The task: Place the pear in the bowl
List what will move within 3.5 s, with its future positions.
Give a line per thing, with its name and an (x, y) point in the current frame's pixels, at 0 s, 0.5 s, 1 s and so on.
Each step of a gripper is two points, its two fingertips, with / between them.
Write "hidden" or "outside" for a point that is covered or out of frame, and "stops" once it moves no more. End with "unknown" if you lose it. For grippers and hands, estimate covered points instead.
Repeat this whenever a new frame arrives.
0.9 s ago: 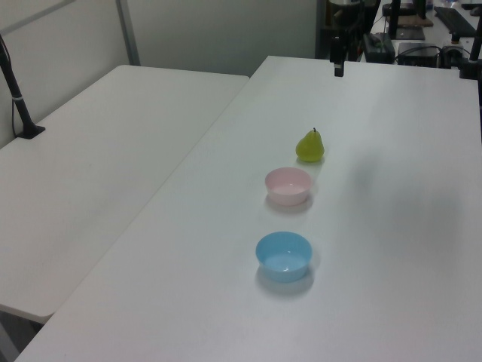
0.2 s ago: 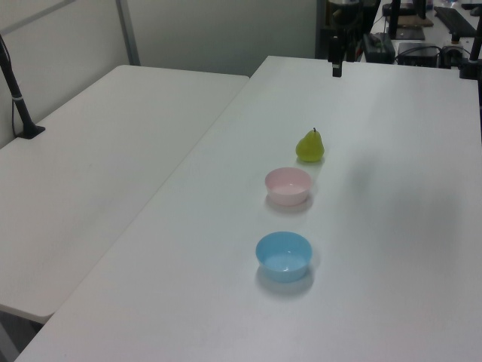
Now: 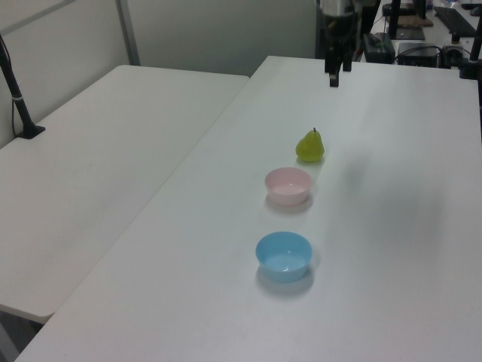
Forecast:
green pear: (310, 147) (310, 147) (310, 147) (308, 137) (293, 136) (283, 153) (284, 173) (282, 182)
gripper: (346, 73)/(334, 88) (319, 120)/(312, 137) (309, 142)/(304, 160) (308, 136)/(303, 149) (295, 114)/(289, 126) (282, 151)/(276, 166) (284, 168)/(278, 184) (285, 165)/(276, 186)

